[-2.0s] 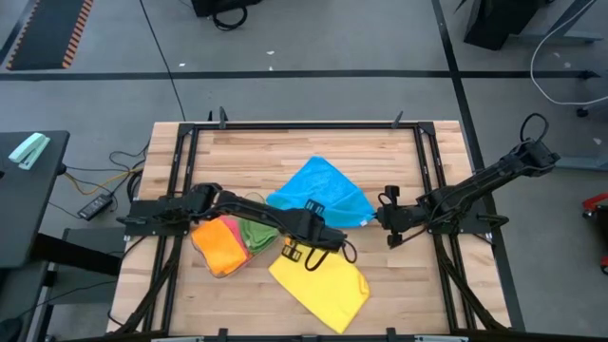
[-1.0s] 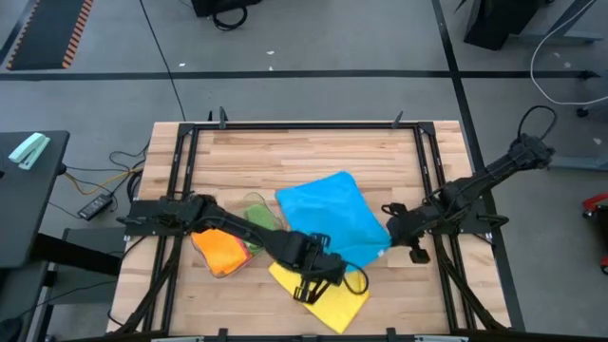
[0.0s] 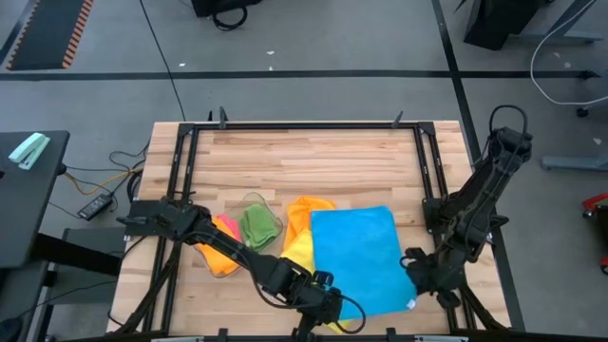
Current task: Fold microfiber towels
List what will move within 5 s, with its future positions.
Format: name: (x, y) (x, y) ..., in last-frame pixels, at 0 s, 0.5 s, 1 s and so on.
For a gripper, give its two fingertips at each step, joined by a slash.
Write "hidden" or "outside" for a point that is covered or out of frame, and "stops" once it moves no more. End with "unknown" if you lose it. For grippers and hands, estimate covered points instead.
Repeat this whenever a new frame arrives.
blue microfiber towel: (361, 262) (357, 247) (358, 242) (358, 238) (357, 235) (357, 234) (357, 234) (357, 233) (358, 229) (360, 216) (364, 189)
robot's left gripper: (327, 320)/(327, 320) (319, 274)/(319, 274) (315, 236)/(315, 236) (315, 219)/(315, 219) (309, 212)/(309, 213) (308, 209)/(308, 215) (311, 219)/(309, 229) (310, 239)/(308, 246) (308, 238)/(306, 245) stops
robot's right gripper: (417, 296)/(416, 295) (396, 252)/(396, 251) (391, 226)/(391, 226) (388, 215)/(388, 215) (389, 205)/(389, 204) (388, 205)/(392, 195) (376, 213)/(379, 199) (369, 241)/(372, 230) (368, 235)/(370, 225) (369, 218)/(364, 208) (373, 180)/(369, 171)

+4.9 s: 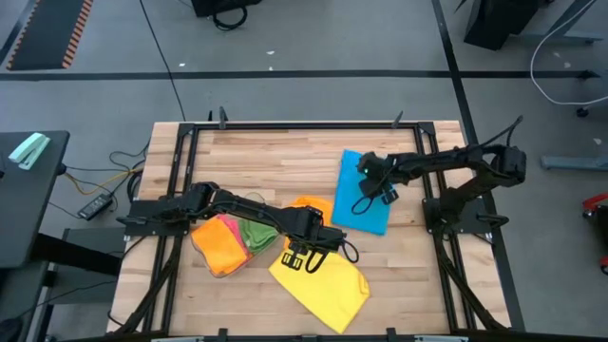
robot's left gripper: (305, 238)/(303, 243) (314, 235)/(312, 239) (325, 228)/(323, 233) (337, 221)/(334, 227) (346, 210)/(342, 220) (344, 206)/(340, 214) (340, 207)/(338, 211) (333, 220)/(333, 220) (331, 223)/(331, 223) stops
robot's right gripper: (374, 185)/(368, 176) (367, 180)/(367, 169) (374, 202)/(377, 192) (382, 199)/(386, 189) (385, 198)/(388, 187) (385, 197)/(389, 187) (374, 219)/(376, 208) (372, 233)/(372, 221) (359, 237)/(360, 225) stops

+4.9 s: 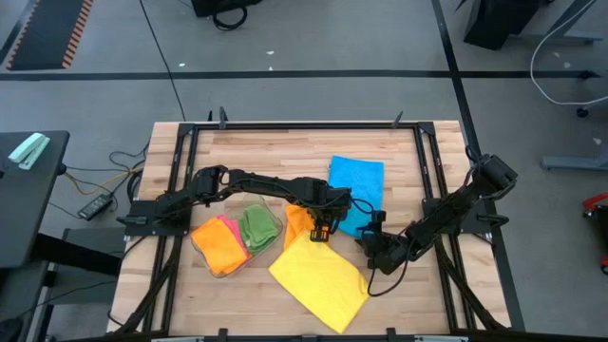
blue microfiber towel: (355, 198) (354, 200) (355, 218) (358, 229) stops
robot's left gripper: (329, 221)/(329, 222) (328, 222)/(327, 223) (329, 243)/(328, 245) (330, 253)/(330, 254) (336, 235)/(335, 236) (336, 227)/(336, 229) (336, 224)/(335, 230) (340, 212)/(339, 219) (340, 236)/(336, 244) (342, 239)/(336, 251) (337, 237)/(334, 244)
robot's right gripper: (356, 238)/(357, 227) (360, 232)/(360, 230) (362, 255)/(362, 255) (368, 264)/(368, 264) (372, 249)/(372, 248) (373, 241)/(373, 240) (376, 241)/(375, 232) (380, 225)/(381, 211) (376, 248)/(374, 235) (372, 258)/(370, 244) (366, 259)/(365, 246)

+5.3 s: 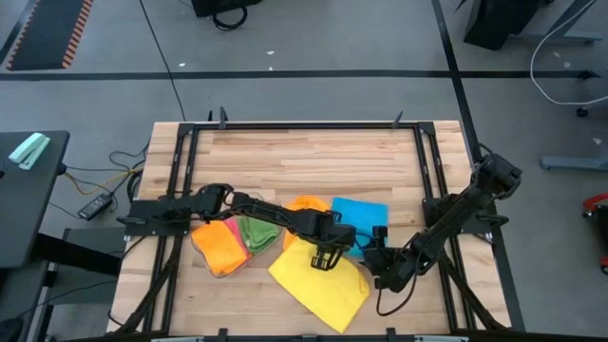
blue microfiber towel: (358, 230) (356, 232) (354, 229) (352, 227) (357, 242) (361, 249) (361, 247) (361, 245) (362, 244) stops
robot's left gripper: (334, 245)/(333, 245) (332, 244)/(331, 245) (329, 241)/(329, 243) (328, 241)/(327, 243) (329, 253)/(329, 255) (334, 254)/(334, 256) (336, 241)/(336, 242) (338, 232)/(338, 234) (341, 224)/(340, 225) (342, 214)/(341, 226) (341, 228)/(340, 239)
robot's right gripper: (360, 261)/(360, 248) (358, 263)/(357, 250) (367, 259)/(367, 248) (375, 255)/(375, 252) (379, 266)/(378, 265) (384, 268)/(384, 268) (384, 258)/(384, 257) (385, 249)/(385, 248) (385, 245)/(386, 240) (394, 244)/(395, 232) (379, 247)/(379, 234)

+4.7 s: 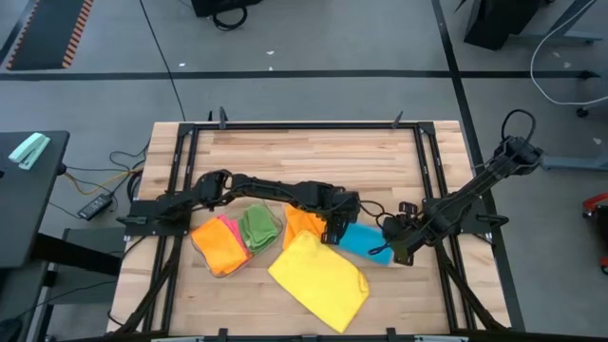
robot's left gripper: (343, 217)/(341, 230) (341, 228)/(340, 238) (347, 218)/(344, 227) (354, 201)/(351, 209) (355, 204)/(352, 210) (352, 224)/(350, 229) (349, 227)/(347, 231) (348, 236)/(346, 239) (371, 240)/(371, 241) (364, 251)/(364, 252) (374, 237)/(374, 238)
robot's right gripper: (393, 243)/(394, 231) (383, 244)/(384, 231) (387, 229)/(389, 217) (386, 229)/(390, 218) (381, 245)/(380, 232) (382, 253)/(376, 242) (379, 249)/(375, 242) (381, 254)/(381, 253) (383, 263)/(383, 262) stops

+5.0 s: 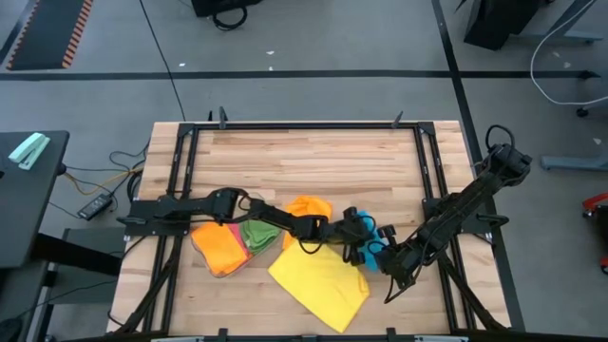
robot's left gripper: (374, 237)/(374, 238) (373, 237)/(373, 237) (367, 244)/(367, 245) (360, 254)/(360, 255) (361, 257)/(361, 258) (358, 258)/(358, 258) (356, 254)/(356, 254) (354, 250)/(354, 251) stops
robot's right gripper: (381, 261)/(381, 261) (380, 262)/(380, 261) (386, 266)/(385, 265) (386, 266)/(386, 265) (387, 270)/(386, 270) (381, 265)/(381, 264) (373, 251)/(373, 251) (369, 241)/(369, 241) stops

